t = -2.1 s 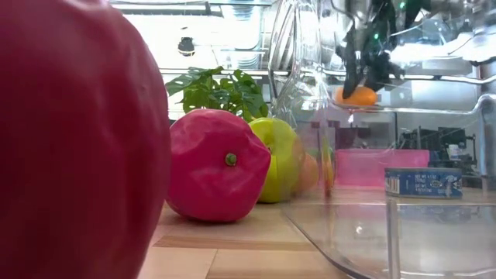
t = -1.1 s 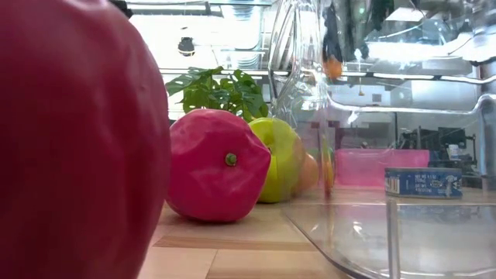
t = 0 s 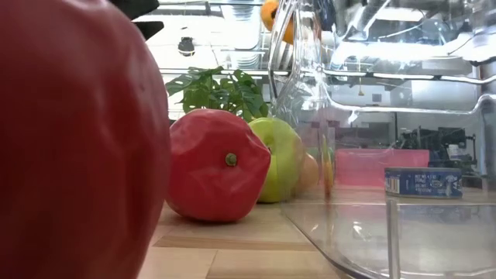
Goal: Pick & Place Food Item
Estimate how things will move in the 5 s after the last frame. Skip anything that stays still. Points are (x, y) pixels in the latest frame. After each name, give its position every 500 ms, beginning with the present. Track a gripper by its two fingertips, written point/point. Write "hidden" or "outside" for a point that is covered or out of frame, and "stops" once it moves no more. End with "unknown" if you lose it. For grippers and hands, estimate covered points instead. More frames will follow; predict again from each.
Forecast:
orange mango: (280, 22) (247, 17) (243, 13) (239, 9) (236, 5) (236, 4) (236, 4) (235, 10) stops
robot's left gripper: (166, 19)/outside (184, 20)/outside (202, 14)/outside (214, 3)/outside outside outside (236, 5)/outside outside outside stops
robot's right gripper: (273, 15)/(283, 28) (238, 5)/(247, 21) outside/(236, 11) outside/(233, 1) outside/(232, 3) outside/(232, 2) outside/(232, 3) outside/(232, 10) stops

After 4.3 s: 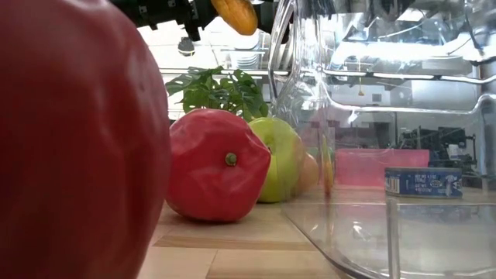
orange mango: (234, 11) (234, 11) (235, 12) (234, 12) (230, 7) (188, 14) hidden hidden hidden hidden hidden
robot's left gripper: outside outside outside outside outside (195, 4)/outside (157, 38)/(167, 35) (152, 87)/(165, 91) (145, 114)/(159, 118) (144, 110)/(162, 116) (146, 89)/(163, 90)
robot's right gripper: outside/(232, 11) outside/(232, 11) outside/(232, 12) outside/(236, 24) outside/(272, 1) outside outside outside/(289, 0) outside/(289, 1) outside/(290, 7) (312, 6)/(311, 26)

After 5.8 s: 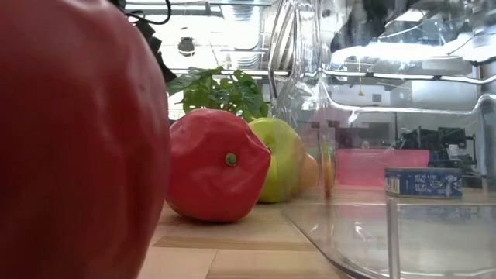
robot's left gripper: (176, 84)/(181, 82) (171, 76)/(174, 74) (164, 85)/(166, 83) (164, 84)/(166, 83) (164, 84)/(166, 83) (171, 66)/(173, 65) (170, 65)/(171, 64) (170, 66)/(171, 65) (169, 68)/(171, 67) stops
robot's right gripper: (322, 51)/(321, 52) (308, 49)/(308, 49) (308, 45)/(308, 45) (315, 63)/(315, 63) (314, 62)/(314, 62) (289, 66)/(289, 66) (274, 77)/(274, 77) (269, 78)/(273, 79) (265, 77)/(273, 79) (266, 72)/(275, 76) (255, 82)/(263, 86)

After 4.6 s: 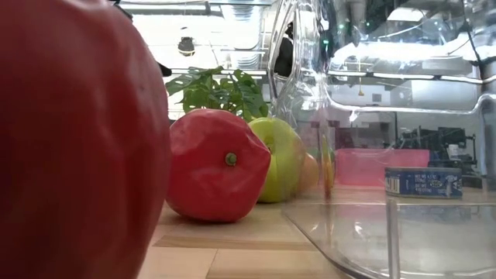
robot's right gripper: (266, 71)/(274, 75) (251, 86)/(259, 90) (252, 98)/(259, 101) stops

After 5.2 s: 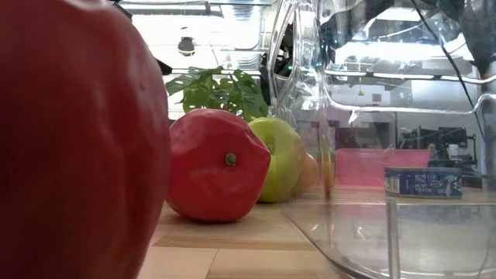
robot's right gripper: (252, 101)/(259, 104) (252, 101)/(260, 105) (252, 101)/(260, 105) (253, 103)/(261, 107) (253, 103)/(261, 107) (252, 102)/(260, 105) (251, 111)/(259, 114) (250, 108)/(258, 111) (251, 103)/(259, 106) (256, 106)/(264, 108) (256, 106)/(263, 108)

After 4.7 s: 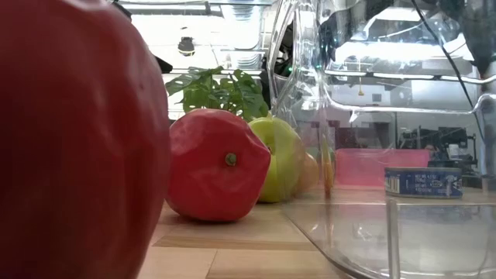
yellow mustard bottle: (275, 139) (275, 139) (275, 139) (282, 125) (296, 108) (332, 101) (351, 110) (359, 123) (367, 137) (368, 144) (367, 144)
robot's right gripper: (256, 106)/(264, 108) (257, 106)/(262, 107) (259, 106)/(261, 107) (261, 96)/(263, 97) (289, 63)/(291, 64) (318, 66)/(321, 67) (339, 69)/(341, 70) (362, 94)/(365, 95) (363, 98)/(366, 98) (354, 108)/(359, 108) (351, 105)/(362, 105)

